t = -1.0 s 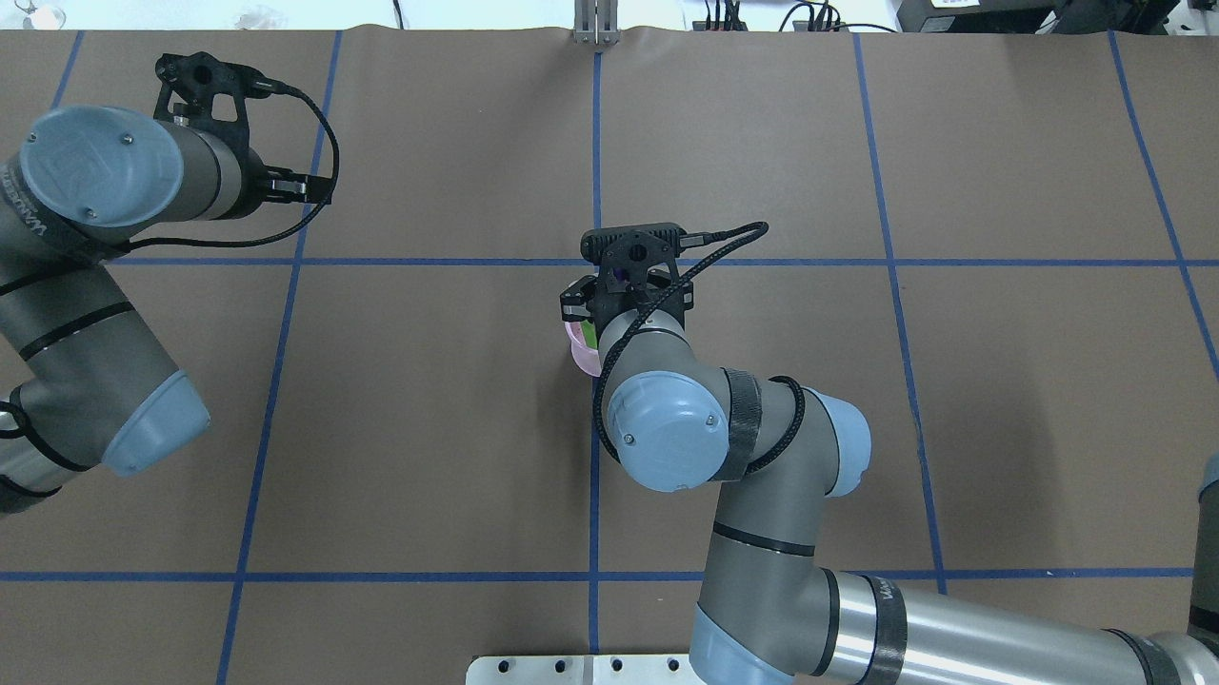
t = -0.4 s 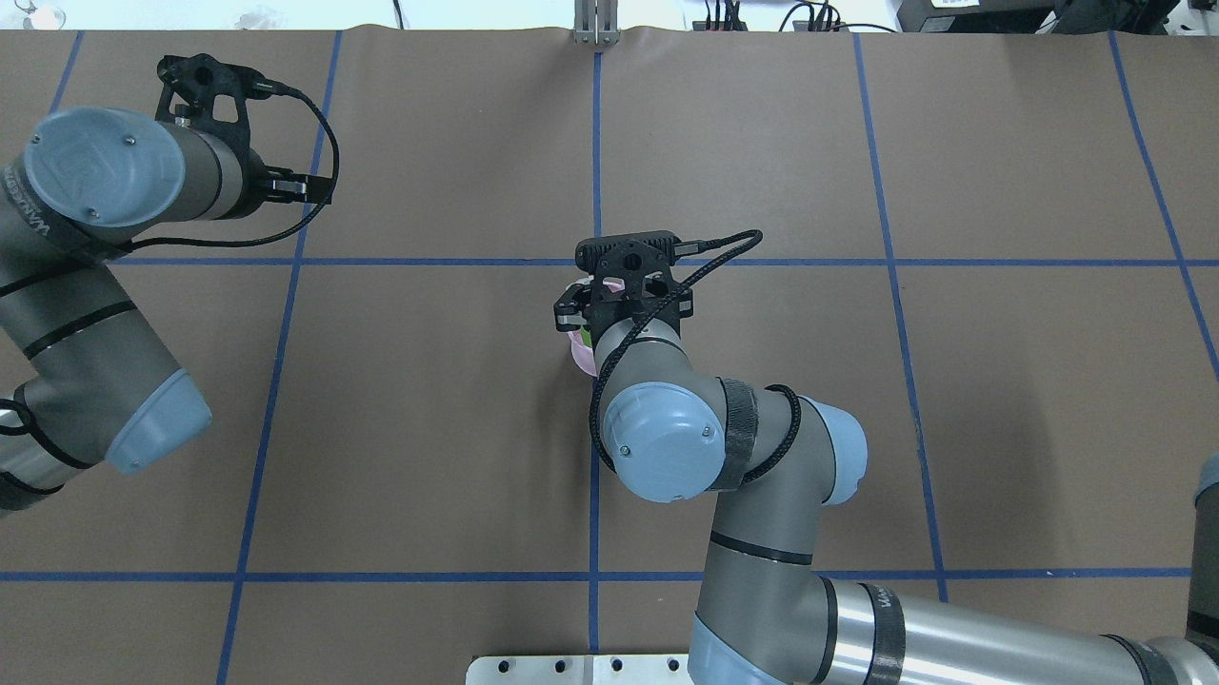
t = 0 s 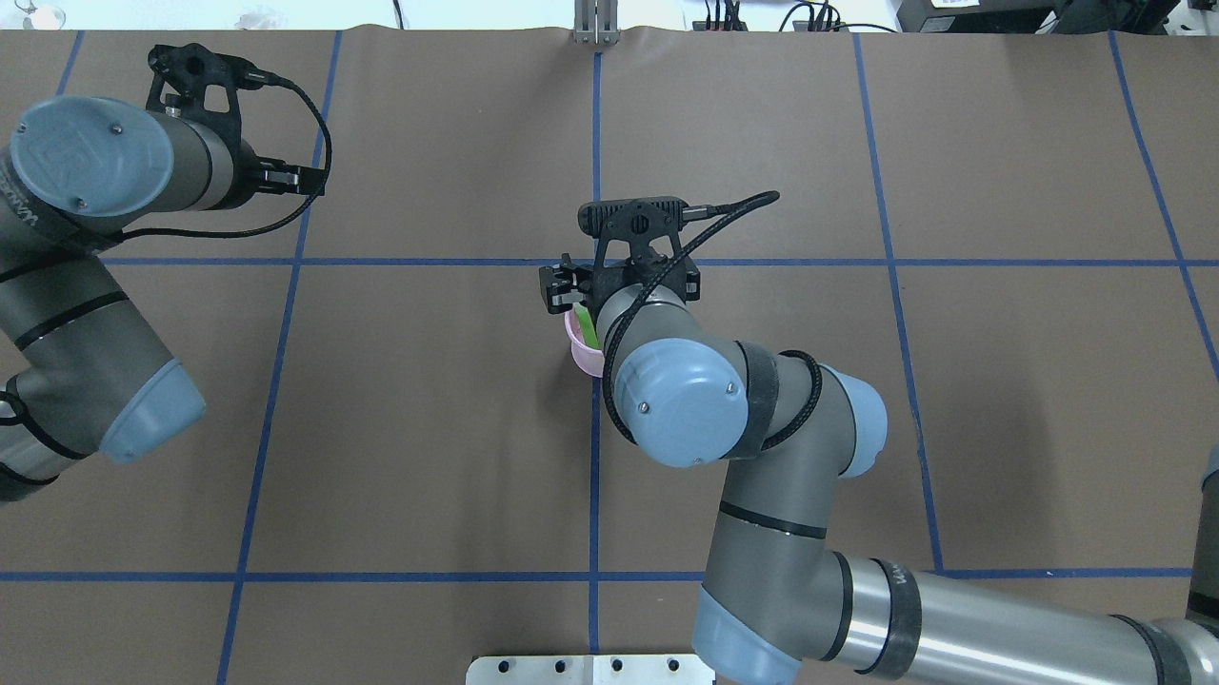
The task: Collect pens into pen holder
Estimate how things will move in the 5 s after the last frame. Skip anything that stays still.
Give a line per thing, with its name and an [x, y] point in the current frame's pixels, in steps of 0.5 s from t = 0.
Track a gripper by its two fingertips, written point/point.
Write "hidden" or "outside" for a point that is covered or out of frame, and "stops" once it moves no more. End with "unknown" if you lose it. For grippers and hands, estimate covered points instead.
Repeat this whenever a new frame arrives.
robot's left gripper: [228, 168]/[309, 181] [162, 141]/[242, 164] [33, 111]/[111, 160] outside outside outside outside outside stops
robot's right gripper: [570, 260]/[642, 254] [655, 215]/[739, 212] [847, 196]/[936, 176] [1096, 199]/[1181, 174] [1204, 214]/outside outside outside outside outside stops

